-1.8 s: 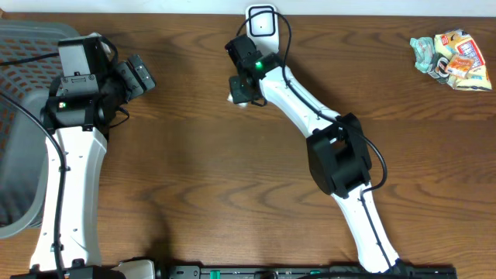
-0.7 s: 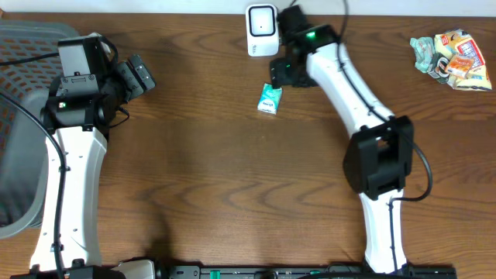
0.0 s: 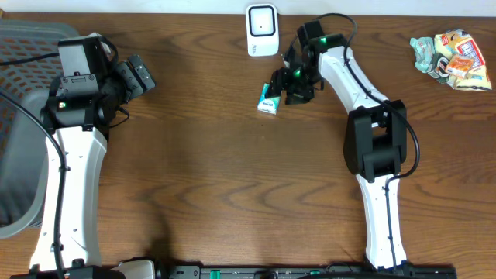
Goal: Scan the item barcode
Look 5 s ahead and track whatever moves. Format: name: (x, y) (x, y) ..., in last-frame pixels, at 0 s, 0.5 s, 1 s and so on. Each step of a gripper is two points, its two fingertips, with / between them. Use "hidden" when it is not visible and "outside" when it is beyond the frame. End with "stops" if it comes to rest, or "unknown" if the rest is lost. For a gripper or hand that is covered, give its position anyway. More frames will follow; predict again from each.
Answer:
small teal tissue pack: (270, 99) (270, 99) (265, 95) (273, 60) (281, 47) (277, 48) (266, 59) hidden hidden hidden hidden
robot's right gripper: (266, 96)/(283, 100) (268, 97)/(279, 100) (270, 95)/(270, 95) (276, 54)/(276, 54) (285, 46)/(285, 46) (278, 48)/(278, 48) (261, 65)/(261, 65) (274, 11)/(274, 11) (269, 11)/(269, 11) (287, 7)/(287, 7) (436, 19)/(437, 18)

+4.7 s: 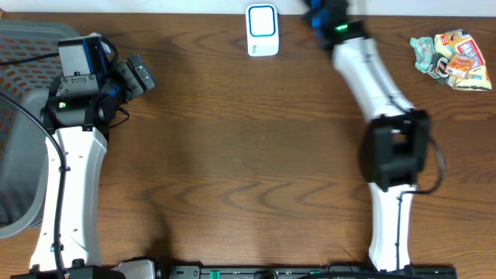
robot's right gripper: outside (462, 32)/(467, 31) (440, 42)/(482, 46) (415, 41)/(459, 42) (399, 58)/(440, 53) (393, 92)/(434, 95) (381, 131)/(422, 135) (379, 136)/(419, 140) (368, 126)/(409, 125) (362, 142)/(406, 139) (362, 151)/(406, 149)

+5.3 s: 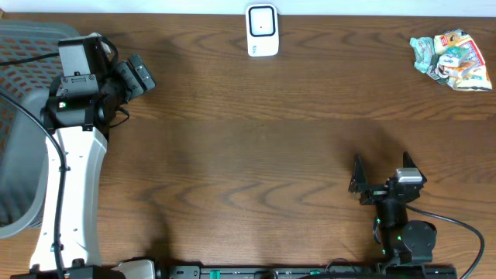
robot's left gripper: (108, 86)/(145, 69) (108, 86)/(145, 69) (108, 86)/(145, 69) (108, 86)/(145, 69) (108, 86)/(145, 69) (112, 100)/(149, 82) (122, 130)/(159, 118) (126, 146)/(166, 144) (128, 154)/(168, 155) (127, 157)/(168, 157) (125, 158)/(166, 158)

